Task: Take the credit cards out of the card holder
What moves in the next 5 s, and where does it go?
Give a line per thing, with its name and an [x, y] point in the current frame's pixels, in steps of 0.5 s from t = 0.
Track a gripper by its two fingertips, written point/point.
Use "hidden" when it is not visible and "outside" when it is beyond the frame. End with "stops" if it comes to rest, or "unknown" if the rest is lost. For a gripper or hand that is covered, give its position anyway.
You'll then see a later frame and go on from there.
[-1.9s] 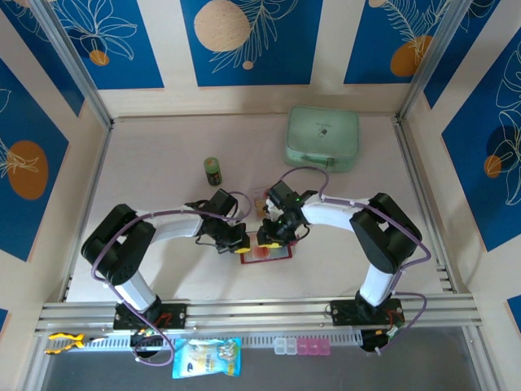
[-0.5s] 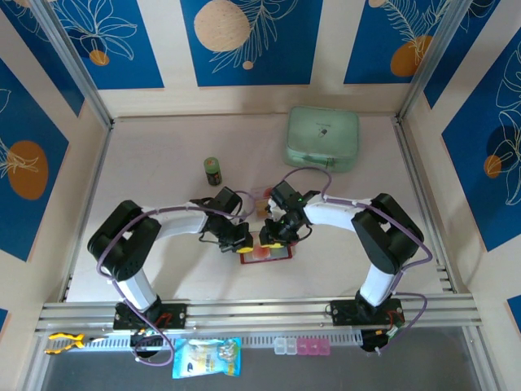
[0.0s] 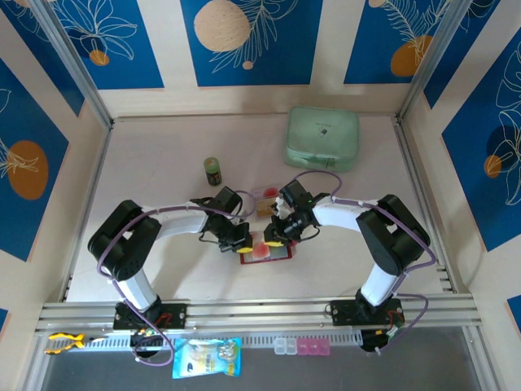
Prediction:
red and white credit card: [260, 246] [263, 244] [269, 240] [272, 228] [271, 212] [269, 195] [268, 192] hidden hidden hidden hidden
robot's left gripper: [254, 245]/[255, 245] [254, 245]/[254, 245] [250, 245]/[250, 245] [250, 243]/[252, 242] [244, 235]/[246, 234] [236, 231]/[238, 230] [232, 231]/[235, 230] [237, 233]/[239, 232] [241, 241]/[242, 241] [240, 246]/[241, 245] [240, 246]/[241, 246]
robot's right gripper: [270, 235]/[273, 236] [271, 234]/[272, 234] [281, 229]/[282, 229] [288, 213]/[288, 213] [290, 187]/[290, 187] [282, 175]/[282, 175] [283, 183]/[283, 175] [277, 178]/[280, 171] [268, 205]/[274, 203] [255, 226]/[264, 226] [252, 240]/[257, 239]

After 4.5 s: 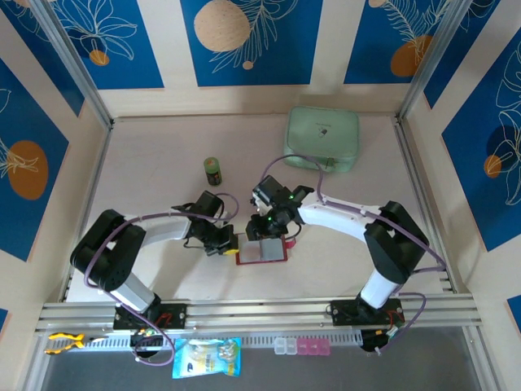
robot's left gripper: [240, 246]/[241, 245] [240, 246]/[241, 246] [240, 246]/[241, 246] [240, 246]/[241, 246] [242, 241]/[244, 240] [250, 237]/[255, 235] [250, 241]/[256, 237] [252, 239]/[255, 238] [253, 236]/[256, 234] [261, 231]/[268, 227] [270, 230]/[278, 226]
robot's right gripper: [255, 227]/[264, 226] [252, 240]/[257, 239] [251, 242]/[256, 241] [257, 241]/[262, 240] [260, 241]/[264, 242] [259, 241]/[262, 241] [259, 241]/[262, 241] [259, 241]/[262, 241] [263, 229]/[266, 229] [279, 221]/[283, 222] [294, 216]/[301, 218]

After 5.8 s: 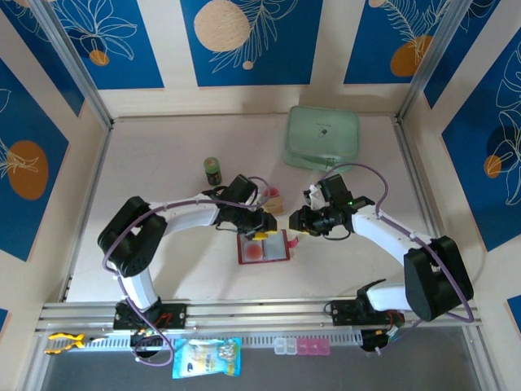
robot's left gripper: [271, 231]/[279, 227] [254, 233]/[260, 230] [249, 238]/[250, 237] [245, 241]/[245, 241] [244, 243]/[244, 243] [243, 243]/[243, 243] [243, 243]/[243, 243] [247, 238]/[247, 238] [249, 244]/[249, 244] stops
robot's right gripper: [296, 219]/[303, 221] [274, 225]/[280, 226] [263, 233]/[268, 234] [260, 234]/[266, 235] [259, 237]/[264, 237] [257, 240]/[262, 240] [260, 238]/[265, 237] [257, 233]/[262, 232] [262, 232]/[267, 232] [263, 236]/[270, 236] [262, 237]/[269, 237]

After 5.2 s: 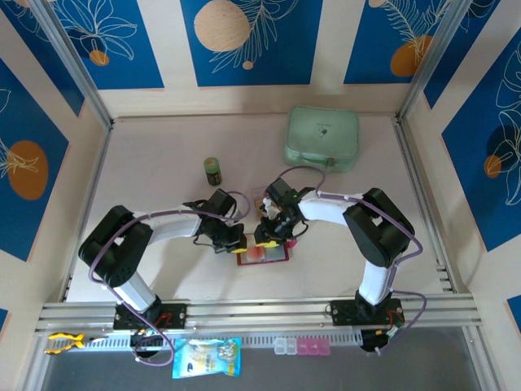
red and white credit card: [255, 248] [255, 248] [255, 248] [260, 247] [265, 246] [266, 242] [268, 233] [276, 218] [272, 196] [270, 185] [268, 190]
robot's left gripper: [249, 245]/[249, 245] [249, 245]/[249, 245] [249, 245]/[249, 245] [249, 245]/[249, 245] [249, 245]/[249, 245] [249, 245]/[249, 245] [249, 244]/[249, 244] [248, 242]/[249, 242] [243, 232]/[244, 231] [233, 234]/[235, 233] [230, 232]/[232, 231]
robot's right gripper: [262, 237]/[270, 237] [261, 238]/[267, 238] [263, 239]/[265, 239] [270, 236]/[272, 236] [274, 235]/[276, 235] [276, 233]/[276, 233] [277, 222]/[278, 222] [289, 206]/[289, 206] [287, 173]/[287, 173] [284, 175]/[284, 175] [283, 177]/[283, 175]

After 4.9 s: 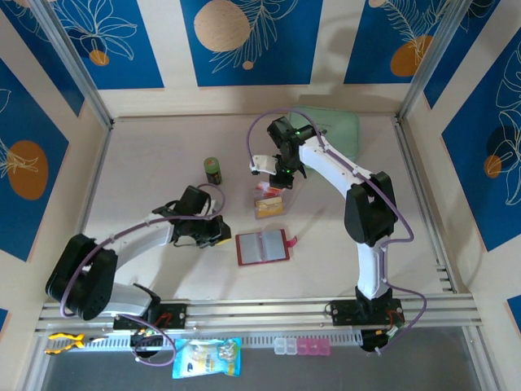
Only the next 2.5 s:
robot's left gripper: [231, 232]/[232, 231] [228, 232]/[230, 231] [193, 220]/[218, 212] [162, 203]/[190, 199] [145, 196]/[174, 193] [147, 181]/[176, 179]
robot's right gripper: [283, 177]/[283, 175] [282, 177]/[283, 175] [289, 187]/[300, 171] [317, 190]/[343, 181] [339, 185]/[367, 187] [343, 178]/[371, 182]

